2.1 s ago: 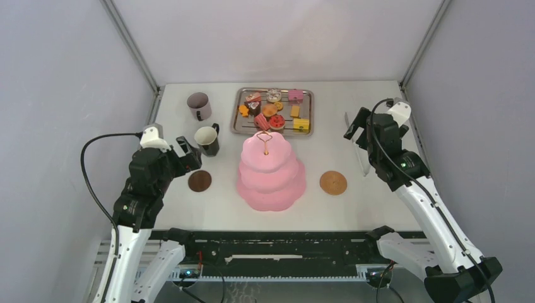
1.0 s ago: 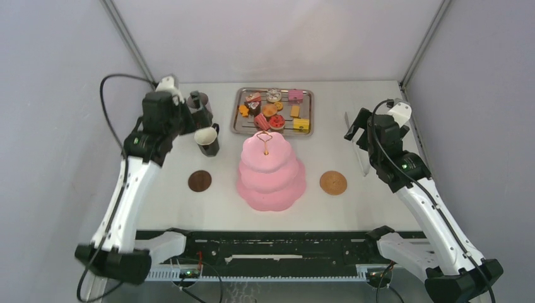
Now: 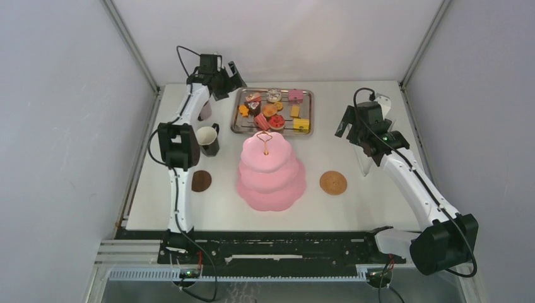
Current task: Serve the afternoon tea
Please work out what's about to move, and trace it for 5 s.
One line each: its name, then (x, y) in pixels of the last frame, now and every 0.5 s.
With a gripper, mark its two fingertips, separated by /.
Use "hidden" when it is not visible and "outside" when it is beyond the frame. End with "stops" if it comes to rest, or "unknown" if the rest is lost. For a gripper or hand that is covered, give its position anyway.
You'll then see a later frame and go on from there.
metal tray of pastries: (273, 111) (273, 111) (273, 111) (273, 111) (280, 111) (290, 112) stops
yellow cake slice: (301, 125) (301, 125) (301, 125) (302, 125) (308, 125) (320, 124) stops
round red fruit tart: (277, 123) (277, 123) (277, 123) (278, 123) (284, 122) (295, 122) stops
rectangular yellow biscuit: (295, 110) (295, 110) (295, 110) (296, 110) (302, 110) (313, 110) stops
robot's left gripper: (230, 95)/(246, 86) (232, 103)/(247, 92) (232, 106)/(246, 94) (235, 110)/(249, 99) (243, 110)/(256, 99) (254, 111)/(267, 101) (244, 114)/(259, 104) (233, 99)/(249, 89) (231, 123)/(248, 114) (229, 135)/(246, 129) (214, 128)/(234, 124)
robot's right gripper: (343, 130)/(366, 139) (344, 130)/(367, 139) (344, 130)/(368, 139) (345, 130)/(368, 140) (347, 132)/(371, 141) (364, 141)/(385, 154) (357, 156)/(378, 166) (353, 156)/(373, 164) (356, 150)/(372, 155) (353, 154)/(358, 154) (354, 161)/(359, 162)

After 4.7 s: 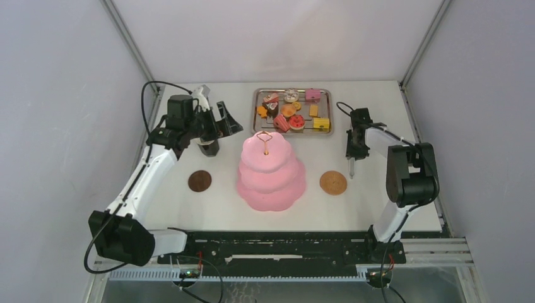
metal serving tongs: (353, 146) (356, 148) (357, 149) (357, 147) (355, 146) (353, 133) (338, 134) (340, 135) (341, 134) (336, 132) (333, 135)
robot's left gripper: (223, 133)/(242, 128) (207, 125)/(227, 121) (208, 125)/(231, 124) (209, 125)/(232, 124) (208, 126)/(231, 125) (205, 130)/(230, 129) (195, 129)/(221, 127) (195, 135)/(221, 132) (199, 139)/(224, 136) stops
robot's right gripper: (351, 158)/(355, 158) (347, 159)/(368, 162) (349, 155)/(370, 160) (347, 152)/(366, 157) (347, 150)/(365, 153) (353, 151)/(356, 151) (334, 136)/(338, 137) (338, 143)/(346, 144) (336, 143)/(344, 143) (333, 143)/(341, 143) (327, 146)/(336, 145)

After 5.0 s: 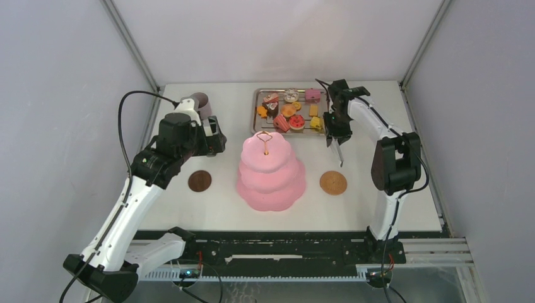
metal serving tongs: (334, 135) (329, 139) (327, 139) (327, 136) (322, 146) (318, 160) (318, 164) (313, 168) (308, 172) (309, 170) (319, 165)
yellow cake slice: (317, 123) (314, 123) (313, 119) (315, 113) (302, 114) (287, 121) (282, 126) (276, 131) (269, 139) (267, 143) (266, 144)
robot's left gripper: (200, 141)/(225, 138) (200, 141)/(225, 138) (201, 143)/(226, 140) (200, 145)/(225, 142) (190, 129)/(217, 130) (195, 127)/(221, 130) (195, 129)/(221, 131) stops
robot's right gripper: (329, 145)/(337, 145) (325, 149)/(336, 148) (323, 147)/(334, 146) (328, 144)/(328, 144) (333, 139)/(333, 139) (321, 166)/(321, 166) (325, 167)/(325, 167) (319, 172)/(319, 172) (311, 177)/(313, 176) (306, 179)/(315, 171) (311, 173)/(319, 166)

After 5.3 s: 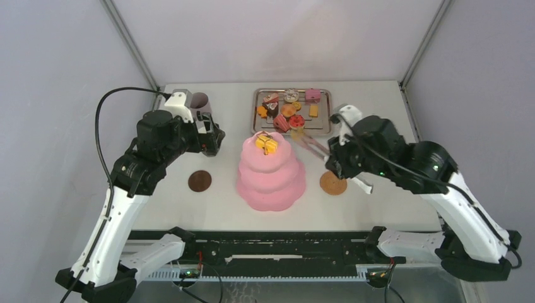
metal serving tongs: (331, 162) (344, 138) (347, 137) (350, 136) (352, 135) (352, 135) (345, 135) (329, 133) (321, 129) (318, 132) (314, 132)
yellow cake slice: (267, 145) (267, 145) (267, 145) (267, 145) (267, 146) (266, 146) (261, 146) stops
robot's left gripper: (198, 131)/(224, 133) (220, 128)/(243, 137) (244, 118)/(258, 143) (257, 119)/(264, 143) (264, 126)/(268, 141) (270, 135)/(271, 138) (266, 137)/(266, 137) (260, 136)/(260, 136) (268, 135)/(268, 135) stops
robot's right gripper: (328, 163)/(336, 159) (340, 141)/(347, 141) (343, 133)/(351, 133) (346, 135)/(354, 136) (346, 136)/(353, 137) (345, 137)/(352, 138) (345, 138)/(352, 139) (327, 136)/(335, 137) (316, 130)/(324, 134) (313, 132)/(321, 136) (310, 131)/(317, 135)

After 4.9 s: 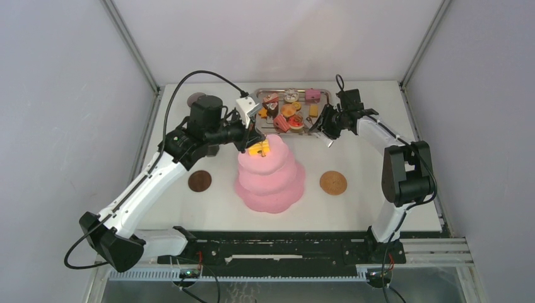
metal serving tongs: (314, 132) (314, 132) (328, 127) (351, 142) (331, 171) (318, 177) (313, 175) (314, 173) (334, 165) (346, 140) (328, 125)
round red fruit tart: (295, 123) (295, 122) (304, 111) (319, 108) (287, 150) (271, 162) (267, 163) (270, 162) stops
robot's left gripper: (265, 138)/(265, 138) (263, 128)/(269, 136) (249, 118)/(264, 135) (209, 110)/(234, 118) (181, 124)/(206, 119) (170, 128)/(196, 120) (171, 128)/(197, 120) (177, 127)/(202, 120) (177, 127)/(202, 120) (173, 127)/(196, 118) (173, 130)/(195, 120)
robot's right gripper: (310, 131)/(317, 135) (311, 131)/(317, 135) (324, 121)/(330, 124) (349, 138)/(355, 139) (328, 176)/(334, 175) (315, 183)/(320, 180) (308, 180)/(313, 177) (311, 179)/(319, 175) (323, 169)/(331, 167) (337, 138)/(348, 140) (322, 131)/(332, 133)

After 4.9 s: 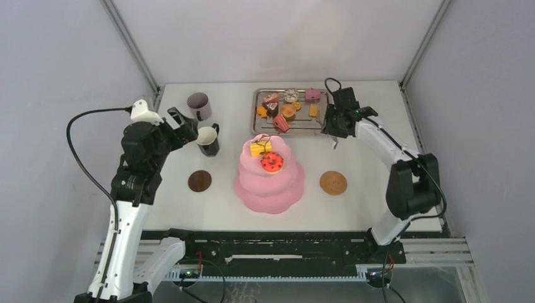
metal serving tongs: (329, 126) (319, 121) (316, 123) (314, 123) (315, 122) (329, 122) (338, 130) (328, 164) (320, 176) (306, 178) (304, 179)
rectangular yellow biscuit: (313, 110) (313, 110) hidden hidden hidden hidden (328, 107) (302, 135) (298, 151) hidden hidden
robot's left gripper: (173, 130)/(195, 120) (172, 130)/(194, 120) (163, 131)/(186, 120) (159, 134)/(182, 123) (160, 135)/(183, 125) (165, 135)/(189, 126) (171, 135)/(194, 126) (172, 133)/(195, 125) stops
robot's right gripper: (323, 132)/(333, 134) (314, 123)/(325, 125) (311, 128)/(322, 130) (307, 127)/(318, 127) (311, 127)/(319, 127) (325, 126)/(333, 126) (333, 133)/(342, 133) (326, 169)/(334, 165) (317, 182)/(324, 178) (299, 182)/(307, 178) (302, 182)/(309, 178)

